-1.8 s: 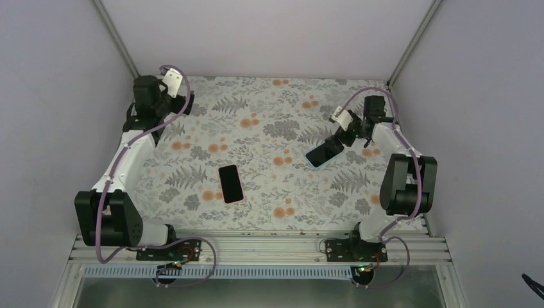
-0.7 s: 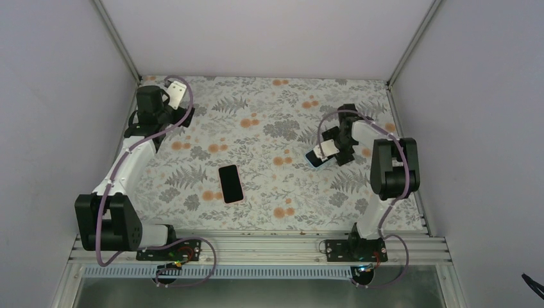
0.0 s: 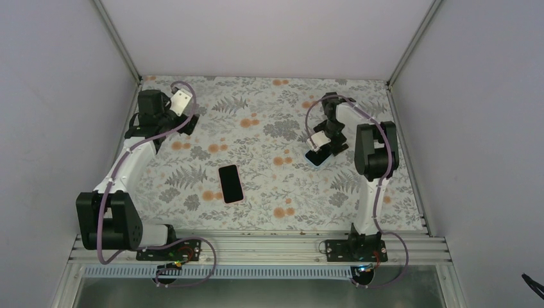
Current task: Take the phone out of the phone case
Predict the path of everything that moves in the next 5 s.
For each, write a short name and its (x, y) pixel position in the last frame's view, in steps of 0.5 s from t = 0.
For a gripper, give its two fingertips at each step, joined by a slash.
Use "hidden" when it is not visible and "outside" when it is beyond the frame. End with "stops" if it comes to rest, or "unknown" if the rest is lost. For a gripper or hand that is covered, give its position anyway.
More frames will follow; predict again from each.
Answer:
black phone with magenta edge: (325, 153) (322, 159) (309, 161) (301, 145) (292, 137) (282, 131) (272, 125) (262, 119) stops
light blue phone case: (325, 153) (322, 159) (309, 161) (301, 145) (292, 137) (282, 131) (272, 125) (262, 119) stops
robot's left gripper: (175, 101)/(198, 116) (181, 103)/(203, 118) (205, 90)/(222, 104) (242, 104)/(254, 107) (259, 114)/(269, 116) (262, 117)/(270, 117) (265, 118)/(266, 118) (257, 112)/(258, 113) (254, 121)/(255, 123) stops
robot's right gripper: (336, 156)/(323, 139) (332, 165)/(324, 149) (316, 173)/(316, 155) (304, 155)/(309, 138) (290, 139)/(297, 122) (276, 135)/(283, 117) (273, 134)/(283, 114) (295, 135)/(303, 110) (293, 145)/(295, 121) (289, 129)/(293, 107) (283, 127)/(288, 106)

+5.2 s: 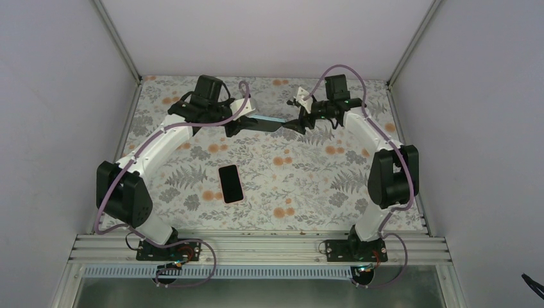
black phone with magenta edge: (262, 123) (262, 121) (261, 120) (262, 119) (273, 156) (275, 149) stops
light blue phone case: (262, 123) (262, 121) (261, 120) (262, 119) (273, 155) (275, 148) (277, 146) (277, 146) stops
robot's left gripper: (256, 121)/(257, 123) (256, 120)/(257, 122) (258, 120)/(258, 122) (260, 120)/(260, 122) (268, 153)/(268, 155) (270, 146)/(270, 148) stops
robot's right gripper: (283, 125)/(289, 103) (284, 122)/(290, 100) (285, 121)/(290, 98) (287, 119)/(291, 97) (307, 93)/(316, 70) (307, 137)/(312, 113) (303, 147)/(308, 123) (301, 150)/(306, 125) (300, 154)/(304, 130) (299, 150)/(303, 127) (295, 145)/(300, 124)

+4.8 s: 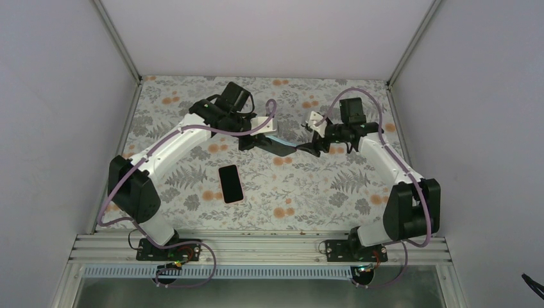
black phone with magenta edge: (275, 145) (271, 145) (263, 152) (263, 148) (280, 115) (278, 70) (276, 59) (274, 61) (275, 60) (274, 52) (271, 45)
light blue phone case: (275, 145) (271, 144) (263, 151) (263, 147) (280, 114) (279, 70) (278, 59) (275, 61) (276, 60) (276, 52) (273, 45)
robot's left gripper: (271, 142)/(271, 145) (269, 142)/(269, 145) (262, 148)/(262, 151) (259, 138)/(260, 149) (251, 83)/(263, 115) (276, 76)/(295, 100) (270, 65)/(293, 84) (264, 70)/(287, 88) (261, 67)/(283, 82) (258, 64)/(275, 71) (259, 64)/(268, 66)
robot's right gripper: (297, 147)/(303, 125) (289, 147)/(293, 125) (273, 156)/(270, 139) (267, 155)/(267, 154) (292, 122)/(292, 121) (286, 76)/(287, 75) (284, 72)/(286, 72) (284, 77)/(285, 76) (281, 73)/(282, 72) (276, 69)/(277, 69) (268, 66)/(269, 65)

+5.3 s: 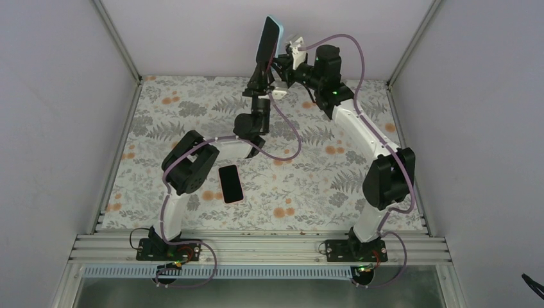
black phone with magenta edge: (269, 43) (270, 40) (267, 54) (246, 70) (206, 119) (198, 149) (200, 156) (203, 155) (207, 154) stops
light blue phone case: (271, 43) (274, 41) (275, 53) (301, 86) (303, 134) (302, 149) (303, 154) stops
robot's left gripper: (260, 63)/(267, 64) (264, 60)/(267, 61) (263, 72)/(264, 72) (238, 90)/(240, 91) (200, 129)/(200, 131) (196, 155)/(196, 156) (201, 153)/(200, 171) (222, 133)/(223, 159) (228, 149)/(230, 161) (232, 153)/(233, 154) (236, 154)/(236, 155)
robot's right gripper: (267, 63)/(268, 62) (267, 62)/(268, 61) (275, 70)/(276, 69) (313, 92)/(314, 91) (311, 148)/(311, 147) (311, 159)/(311, 158) (313, 150)/(329, 142) (293, 138)/(306, 113) (255, 197)/(253, 187) (228, 217)/(227, 216) (216, 210)/(216, 209)

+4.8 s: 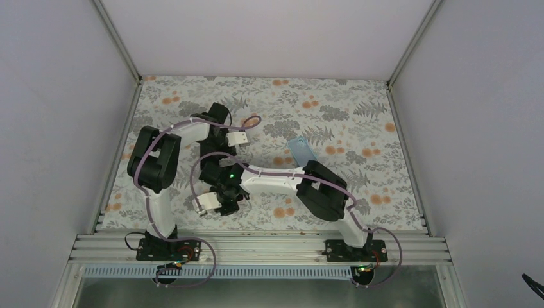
black phone in pink case: (230, 184) (234, 182) (242, 176) (244, 176) (243, 175) (243, 175) (243, 175) (240, 162) (236, 146) (240, 137) (247, 127)
robot's left gripper: (235, 154)/(235, 155) (235, 156)/(235, 156) (230, 163)/(230, 163) (216, 126)/(225, 147) (193, 109)/(210, 129) (184, 116)/(204, 133) (185, 119)/(205, 135) (209, 134)/(224, 148) (223, 136)/(231, 143) (227, 140)/(228, 141) (228, 126)/(229, 128)
robot's right gripper: (217, 211)/(217, 211) (225, 201)/(224, 201) (249, 182)/(249, 182) (253, 180)/(253, 153) (249, 186)/(253, 162) (250, 189)/(254, 167) (250, 187)/(253, 168) (251, 177)/(255, 158) (243, 157)/(248, 137) (240, 153)/(246, 133) (263, 133)/(273, 109)

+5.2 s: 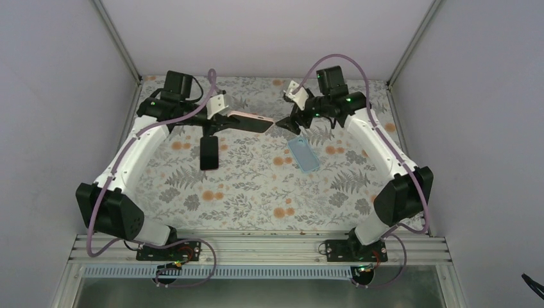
black phone in pink case: (251, 123) (251, 127) (252, 126) (251, 125) (251, 124) (258, 138) (258, 138) (258, 137) (258, 136) (256, 135) (254, 133)
robot's left gripper: (238, 120)/(238, 123) (242, 125)/(242, 128) (241, 124)/(242, 127) (241, 125)/(241, 127) (239, 122)/(240, 124) (249, 137)/(249, 139) (248, 136)/(248, 138) stops
robot's right gripper: (277, 124)/(286, 101) (273, 129)/(280, 107) (276, 129)/(283, 109) (276, 128)/(282, 110) (273, 121)/(279, 105) (281, 104)/(288, 87) (288, 129)/(294, 108) (284, 139)/(287, 118) (283, 139)/(286, 120) (281, 139)/(284, 120) (278, 134)/(281, 116)

